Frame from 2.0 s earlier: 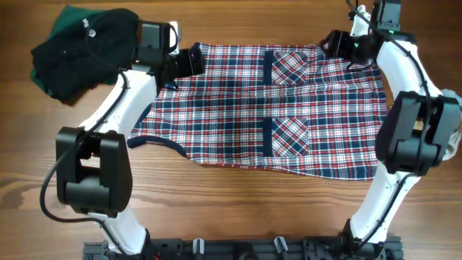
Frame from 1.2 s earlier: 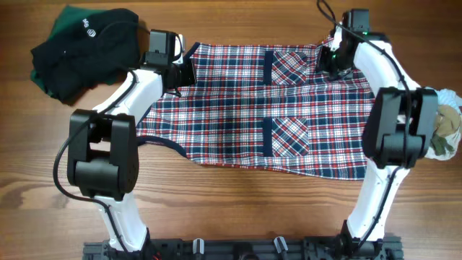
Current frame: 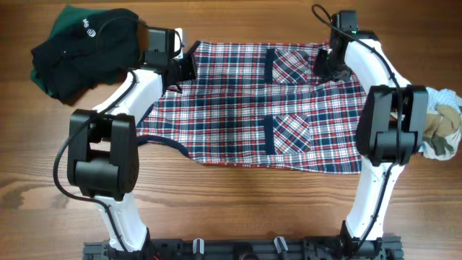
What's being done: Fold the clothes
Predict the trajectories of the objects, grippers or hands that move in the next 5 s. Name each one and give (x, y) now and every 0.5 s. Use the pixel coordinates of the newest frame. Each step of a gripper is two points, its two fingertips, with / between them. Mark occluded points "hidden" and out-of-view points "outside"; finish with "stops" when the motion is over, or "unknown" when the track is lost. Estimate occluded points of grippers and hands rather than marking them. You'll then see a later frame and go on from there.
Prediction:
robot's left gripper: (192, 66)/(192, 66) (189, 67)/(200, 65) (184, 51)/(208, 48) (180, 50)/(205, 48) (181, 52)/(204, 49) (188, 49)/(197, 49) (187, 50)/(197, 48) (185, 53)/(202, 52) (194, 54)/(194, 54) (191, 49)/(191, 49) (189, 54)/(189, 54)
robot's right gripper: (323, 75)/(326, 76) (315, 54)/(341, 63) (350, 15)/(377, 24) (355, 19)/(383, 25) (348, 34)/(375, 40) (350, 33)/(372, 37) (357, 35)/(364, 37) (358, 38)/(361, 39) (357, 40)/(357, 40) (366, 29)/(366, 29) (364, 37)/(364, 37)

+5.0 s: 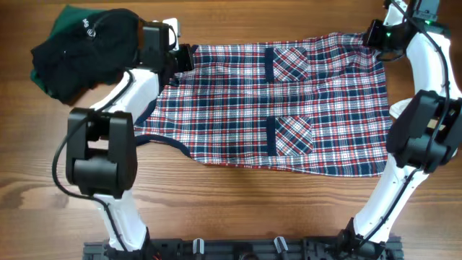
plaid sleeveless dress: (272, 106) (272, 108) (272, 109) (272, 115) (271, 123) (270, 127) (270, 131) (270, 134) (269, 137) stops
robot's left gripper: (189, 54)/(189, 54) (186, 55)/(186, 55) (187, 60)/(187, 60) (185, 78)/(185, 78) (181, 91)/(181, 91) (180, 90)/(180, 90) (179, 109)/(179, 109) (179, 111)/(179, 111) (177, 123)/(177, 123) (163, 128)/(191, 121) (164, 105)/(195, 99)
robot's right gripper: (364, 37)/(364, 37) (374, 38)/(374, 38) (376, 49)/(376, 49) (380, 69)/(380, 69) (387, 89)/(388, 89) (398, 87)/(398, 87) (382, 111)/(382, 112) (395, 111)/(395, 112) (379, 133)/(379, 133) (381, 133)/(381, 133) (356, 129)/(385, 153)

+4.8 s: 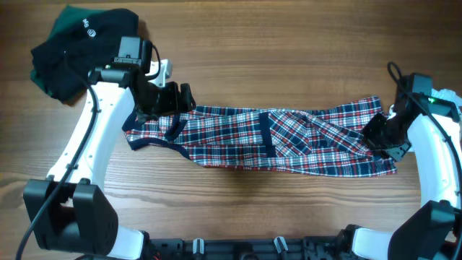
robot's left gripper: (164, 112)/(194, 106) (174, 101)/(191, 97) (182, 112)/(202, 108) (182, 107)/(207, 106) (174, 103)/(202, 102) (174, 102)/(203, 101) (174, 102)/(203, 101) (188, 107)/(200, 106) (216, 118)/(216, 118) (215, 132)/(215, 132) (209, 150)/(209, 150)
robot's right gripper: (366, 143)/(373, 149) (338, 110)/(364, 131) (305, 117)/(334, 128) (283, 124)/(314, 119) (290, 123)/(298, 118) (292, 145)/(292, 145) (291, 166)/(293, 165) (279, 152)/(280, 152) (269, 130)/(269, 130) (269, 127)/(269, 127) (269, 124)/(270, 124)

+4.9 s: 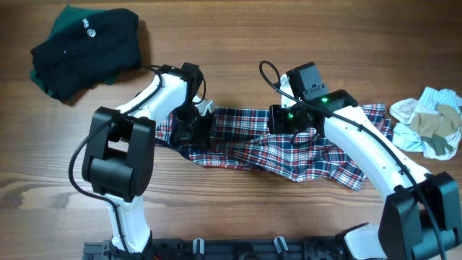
robot's left gripper: (210, 147)/(210, 147) (207, 159)/(207, 159) (224, 124)/(224, 124) (214, 148)/(214, 148) (207, 171)/(207, 171) (225, 131)/(225, 131) (213, 124)/(233, 127) stops
robot's right gripper: (269, 125)/(269, 125) (271, 124)/(271, 124) (272, 122)/(272, 122) (272, 122)/(272, 122) (273, 122)/(274, 122) (297, 143)/(298, 143) (296, 153)/(329, 170) (303, 161)/(328, 187) (321, 163)/(341, 192) (337, 149)/(353, 179) (353, 157)/(366, 190)

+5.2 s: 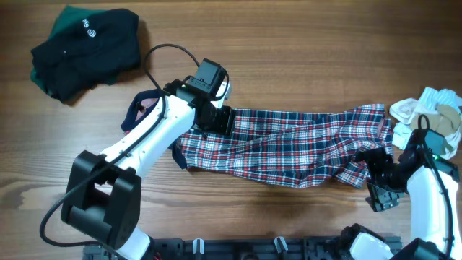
robot's left gripper: (212, 124)/(233, 128) (212, 124)/(233, 128) (212, 124)/(233, 128) (212, 124)/(233, 128) (211, 125)/(233, 128) (211, 124)/(234, 128) (211, 124)/(234, 128) (211, 124)/(234, 128) (211, 124)/(234, 128) (212, 133)/(233, 136) (201, 128)/(210, 128)
robot's right gripper: (355, 163)/(366, 198) (359, 172)/(369, 207) (356, 170)/(364, 200) (359, 185)/(360, 185) (364, 177)/(364, 177) (365, 161)/(371, 186) (346, 160)/(357, 186) (348, 174)/(348, 175) (369, 161)/(369, 162) stops

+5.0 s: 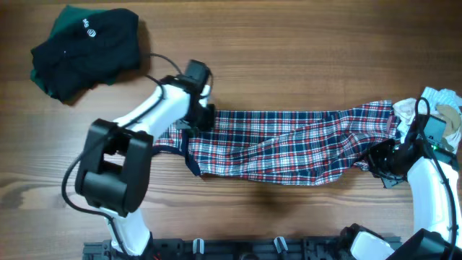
plaid sleeveless dress: (273, 144) (269, 145) (267, 147) (266, 148) (266, 148) (266, 148) (265, 148) (248, 142) (229, 140) (222, 140) (219, 140)
robot's left gripper: (201, 128)/(210, 128) (170, 129)/(172, 128) (140, 130)/(142, 130) (138, 116)/(138, 116) (163, 123)/(165, 123) (170, 151)/(175, 148) (170, 150)/(179, 145) (145, 130)/(150, 123) (129, 130)/(132, 123) (119, 130)/(121, 123) (119, 130)/(122, 123)
robot's right gripper: (369, 163)/(369, 163) (369, 163)/(369, 163) (369, 160)/(369, 161) (370, 159)/(370, 160) (370, 157)/(371, 159) (359, 138)/(377, 168) (356, 128)/(376, 156) (358, 125)/(378, 153) (340, 129)/(364, 152) (314, 140)/(335, 156) (302, 167)/(323, 188)

